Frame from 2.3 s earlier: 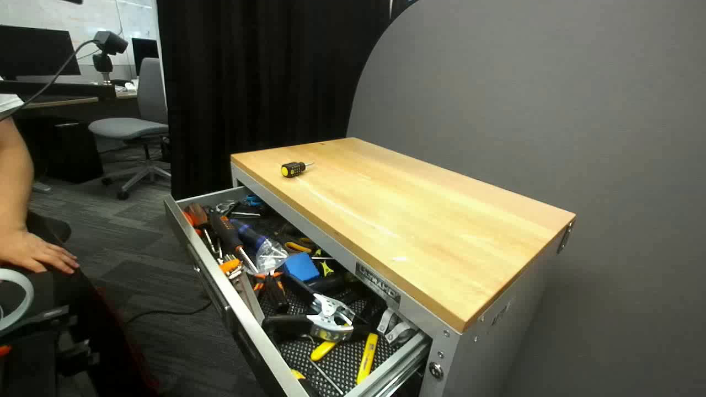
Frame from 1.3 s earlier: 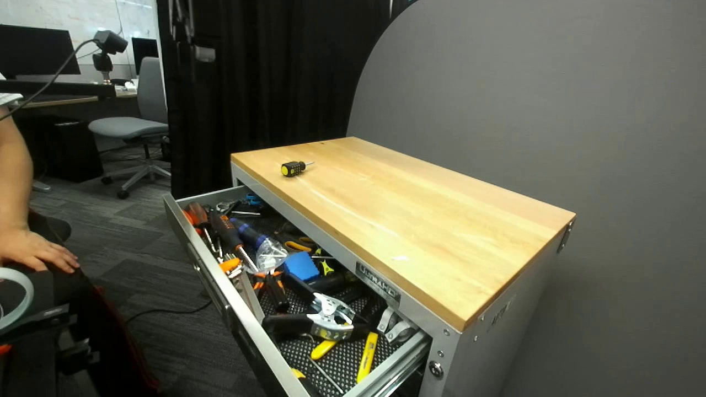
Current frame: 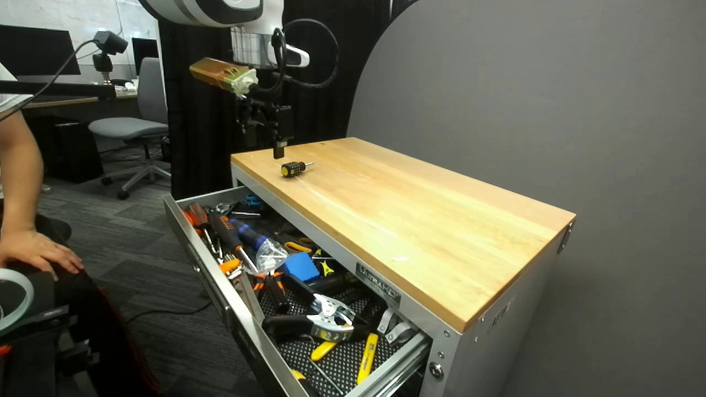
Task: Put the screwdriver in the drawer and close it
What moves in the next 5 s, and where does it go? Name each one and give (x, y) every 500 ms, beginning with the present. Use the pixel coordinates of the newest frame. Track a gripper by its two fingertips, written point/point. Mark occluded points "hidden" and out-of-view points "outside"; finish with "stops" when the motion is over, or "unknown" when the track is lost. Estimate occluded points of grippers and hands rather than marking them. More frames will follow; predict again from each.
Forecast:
stubby black and yellow screwdriver: (295, 169) (295, 169) (295, 169) (295, 169) (284, 173) (264, 179) (245, 185) (227, 196) (225, 202) (232, 205) (245, 218)
gripper: (280, 158)/(254, 148) (288, 168)/(263, 157) (295, 175)/(270, 164) (298, 178)/(281, 170) (297, 177)/(287, 173) (277, 186)/(267, 182) (249, 191)/(241, 186) (226, 206)/(218, 200) (221, 211)/(214, 205) (234, 214)/(230, 209) (236, 218)/(232, 209)

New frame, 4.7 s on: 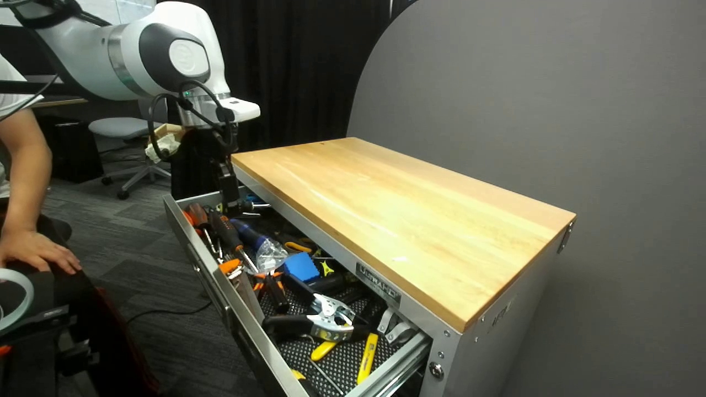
stubby black and yellow screwdriver: (235, 206) (254, 228) (272, 250) (275, 253) (275, 253) (275, 253) (275, 253) (275, 253) (275, 252) (276, 252) (284, 248)
gripper: (236, 216)/(233, 210) (236, 216)/(230, 204) (225, 209)/(213, 196) (220, 204)/(203, 191) (203, 241)/(192, 220) (173, 291)/(171, 258) (144, 331)/(147, 289) (147, 354)/(146, 316) (174, 331)/(171, 320) (186, 323)/(186, 323) (194, 321)/(194, 321)

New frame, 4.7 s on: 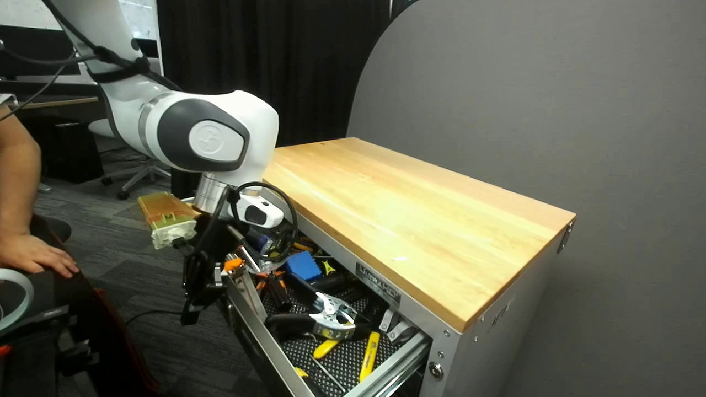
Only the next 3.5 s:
stubby black and yellow screwdriver: (278, 250) (289, 246) (299, 243) hidden hidden hidden hidden hidden
black and grey tool drawer: (289, 289) (302, 287) (314, 285) (318, 283) (323, 282) stops
gripper: (189, 324)/(189, 323) (201, 316)/(201, 316) (223, 291)/(223, 291) (250, 264)/(250, 264) (278, 235)/(278, 234) (287, 217)/(287, 216) (263, 172)/(261, 171) (245, 118)/(229, 113)

